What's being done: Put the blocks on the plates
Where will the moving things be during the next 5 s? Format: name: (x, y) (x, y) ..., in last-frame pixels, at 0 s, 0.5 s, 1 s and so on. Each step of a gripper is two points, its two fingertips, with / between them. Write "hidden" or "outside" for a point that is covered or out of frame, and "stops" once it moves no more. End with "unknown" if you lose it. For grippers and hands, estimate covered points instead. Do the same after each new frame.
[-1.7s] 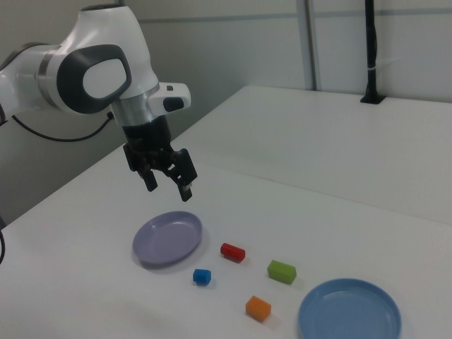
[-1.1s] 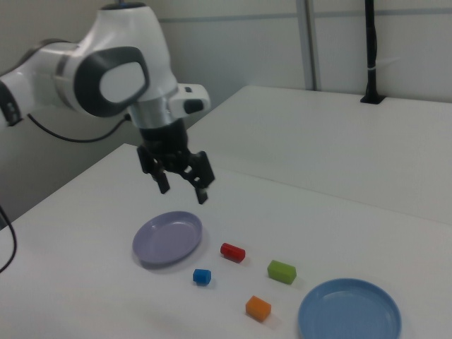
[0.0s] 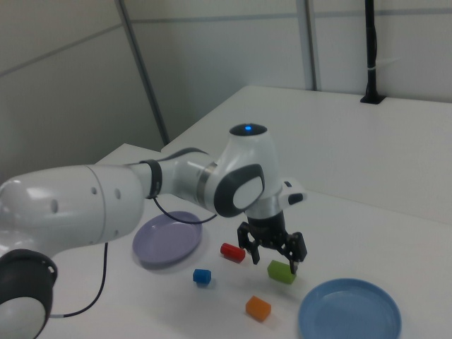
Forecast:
green block: (282, 272) (282, 272) (288, 269) (304, 264) (321, 284) (339, 308) (342, 312) stops
orange block: (258, 309) (258, 309) (258, 309) (258, 309) (258, 309) (258, 309) (258, 309) (258, 309) (258, 309) (258, 309) (284, 302)
gripper: (293, 271)/(258, 263) (299, 277)/(265, 270) (295, 279)/(271, 273) (312, 268)/(288, 260) (356, 304)/(329, 291) (357, 324)/(330, 310) (363, 313)/(324, 295) (297, 291)/(261, 275) (277, 312)/(246, 296) (269, 320)/(245, 307) (276, 304)/(257, 294)

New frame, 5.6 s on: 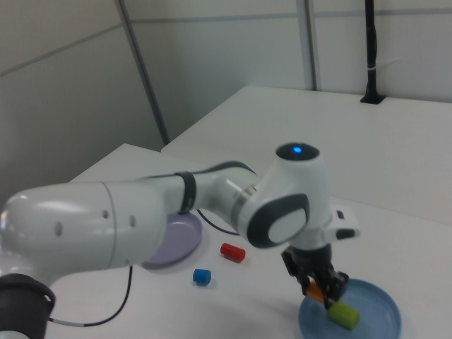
green block: (343, 314) (358, 314) (369, 315) stops
orange block: (318, 293) (333, 303) (345, 310) stops
red cylinder block: (232, 252) (232, 252) (232, 252) (232, 252) (232, 252) (232, 252) (232, 252) (202, 234) (178, 222) (174, 232) (173, 236)
gripper: (326, 303)/(307, 292) (348, 321)/(327, 308) (350, 316)/(315, 294) (288, 260)/(257, 247) (245, 244)/(215, 235) (244, 254)/(215, 246) (243, 259)/(219, 252) (237, 237)/(217, 232) (185, 228)/(166, 224) (181, 238)/(163, 235) (193, 230)/(167, 226)

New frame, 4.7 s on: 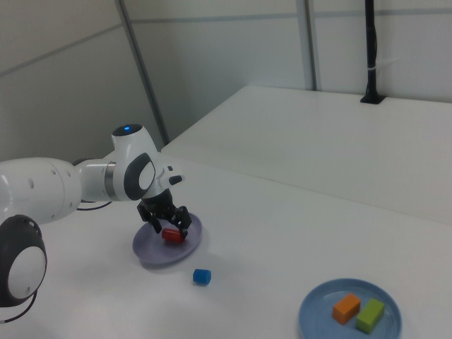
small blue block: (202, 277) (202, 277) (202, 277) (202, 277) (202, 277) (201, 263) (188, 256) (173, 251) (160, 248) stops
gripper: (183, 237)/(161, 232) (206, 233)/(179, 229) (224, 266)/(193, 262) (219, 275)/(189, 273) (211, 278)/(192, 277) (208, 273)/(194, 272) (176, 241)/(163, 241) (166, 245)/(154, 245) (173, 237)/(146, 236) (177, 213)/(151, 208) (189, 202)/(165, 191)

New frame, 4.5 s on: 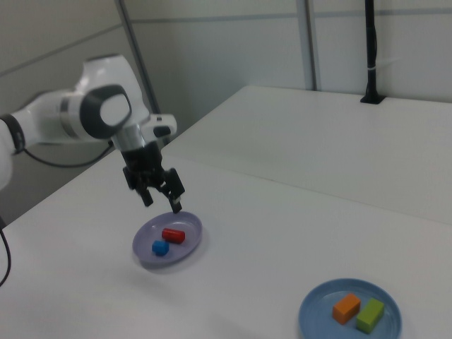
gripper: (177, 213)/(151, 208) (189, 202)/(165, 191) (203, 202)/(176, 190) (186, 198)/(156, 188) (190, 185)/(158, 175) (187, 191)/(156, 181) (184, 193)/(153, 184) stops

